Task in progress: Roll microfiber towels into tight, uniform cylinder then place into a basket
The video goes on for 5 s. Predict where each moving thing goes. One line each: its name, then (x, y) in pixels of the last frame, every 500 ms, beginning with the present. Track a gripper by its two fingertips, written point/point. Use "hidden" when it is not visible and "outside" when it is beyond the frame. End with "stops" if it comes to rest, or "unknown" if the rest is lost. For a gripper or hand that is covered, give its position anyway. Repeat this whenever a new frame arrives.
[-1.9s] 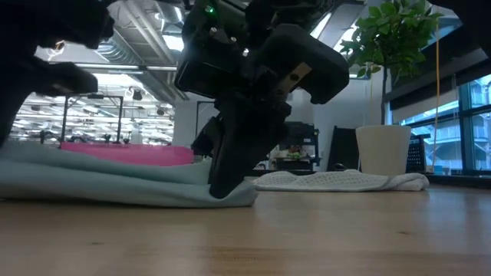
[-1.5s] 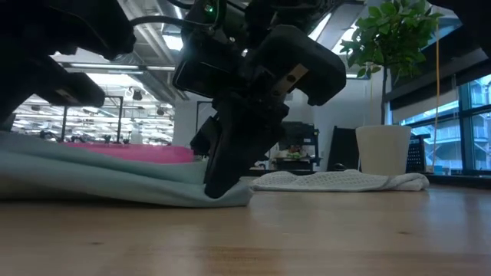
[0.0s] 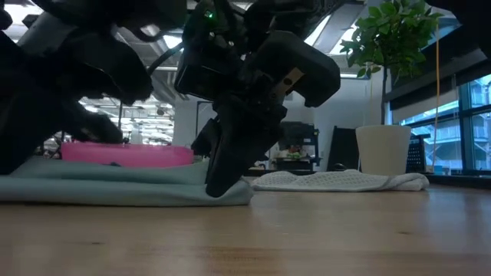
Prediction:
pale green microfiber towel: (115, 182) (115, 171) (118, 176) (110, 166) (102, 165) (99, 168) (111, 155) (130, 159) (141, 164) (165, 178) (206, 212)
robot's left gripper: outside outside (16, 157)/(16, 157) outside outside outside outside outside (51, 150)/(51, 150) outside outside
robot's right gripper: (216, 195)/(215, 195) (216, 195)/(215, 195) (213, 194)/(212, 194) (211, 193)/(210, 193) (208, 191)/(207, 192) (216, 174)/(215, 175) (235, 120)/(234, 122) (265, 106)/(264, 109) (306, 146)/(305, 149) (312, 146)/(310, 149) (389, 160)/(387, 163)

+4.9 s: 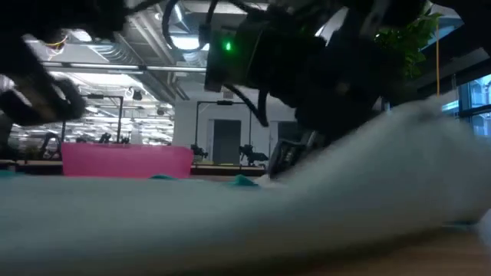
pale green microfiber towel: (211, 209) (184, 221) (121, 197) (101, 187) (100, 185) (102, 185) (109, 187) (112, 188) (111, 187) (110, 186) (108, 186)
robot's right gripper: (403, 124)/(401, 127) (343, 193)/(341, 195) (221, 184)/(220, 185) (179, 173)/(177, 175) (175, 173)/(168, 176) (190, 153)/(178, 159) (222, 172)/(203, 177) (230, 174)/(208, 181) (217, 205)/(202, 201) (207, 204)/(205, 203) (203, 199)/(193, 196)

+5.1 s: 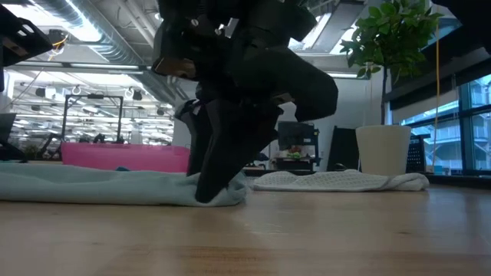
pale green microfiber towel: (107, 186) (107, 185) (107, 185) (107, 183) (109, 176) (111, 167) (112, 168) (113, 172) (110, 177) stops
robot's left gripper: outside outside outside outside outside outside outside (15, 115)/(15, 115) (10, 115)/(10, 115) stops
robot's right gripper: (200, 190)/(189, 187) (176, 148)/(171, 148) (183, 173)/(177, 173) (182, 174)/(181, 173) (173, 139)/(173, 139) (162, 110)/(161, 110) (164, 116)/(163, 117) (200, 127)/(200, 127) (224, 179)/(223, 179) (211, 154)/(211, 154) (207, 158)/(207, 158)

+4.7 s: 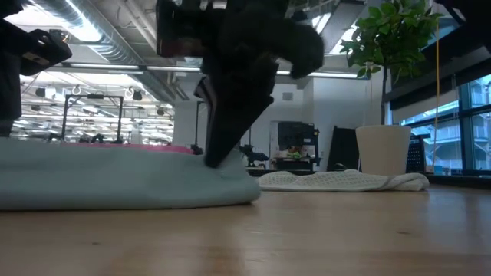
pale green microfiber towel: (111, 177) (111, 179) (111, 180) (110, 182) (110, 182) (116, 185) (123, 186) (132, 185) (140, 186) (147, 186) (153, 186)
robot's left gripper: (10, 115)/(10, 115) (10, 115)/(10, 115) (10, 114)/(10, 114) (9, 113)/(9, 113) (15, 134)/(15, 134) outside outside (19, 190)/(19, 190) (52, 185)/(52, 185) (91, 142)/(91, 142) (89, 179)/(89, 179)
robot's right gripper: (208, 156)/(208, 156) (207, 158)/(205, 158) (200, 161)/(199, 158) (196, 155)/(197, 150) (219, 150)/(216, 147) (236, 162)/(225, 158) (242, 172)/(229, 167) (212, 158)/(204, 153) (238, 180)/(227, 177) (250, 197)/(238, 193) (242, 174)/(232, 169)

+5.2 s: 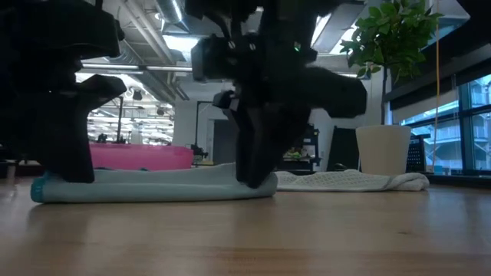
pale green microfiber towel: (155, 186) (161, 186) (163, 186) (162, 185) (158, 181) (154, 177) (147, 175) (147, 179) (145, 181) (130, 179) (112, 178)
robot's left gripper: (90, 180)/(90, 180) (89, 197)/(89, 197) (85, 200)/(85, 200) (84, 201)/(84, 201) (82, 203)/(82, 203) (85, 204)/(85, 204) (88, 203)/(88, 203) (84, 205)/(83, 205) (24, 217)/(24, 217) outside outside
robot's right gripper: (252, 181)/(241, 176) (258, 194)/(247, 189) (267, 195)/(254, 190) (259, 205)/(254, 202) (248, 166)/(248, 166) (223, 152)/(223, 152) (195, 143)/(195, 143) (214, 157)/(214, 157) (242, 160)/(242, 160) (224, 135)/(224, 135) (191, 148)/(191, 148)

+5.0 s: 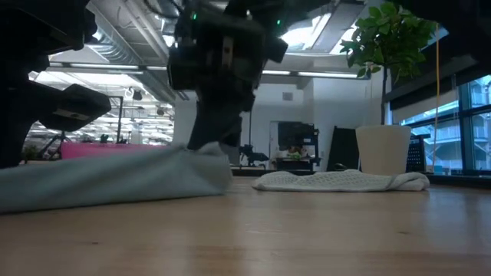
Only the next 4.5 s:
pale green microfiber towel: (112, 178) (120, 181) (129, 179) (114, 178) (102, 179) (94, 184) (98, 184) (97, 168) (84, 175) (87, 176)
robot's right gripper: (191, 148)/(191, 148) (182, 153)/(182, 153) (228, 142)/(228, 143) (182, 116)/(182, 117) (174, 145)/(174, 145) (167, 163)/(167, 164) (195, 167)/(195, 168) (142, 120)/(142, 121) (137, 136)/(137, 136) (165, 145)/(165, 145)

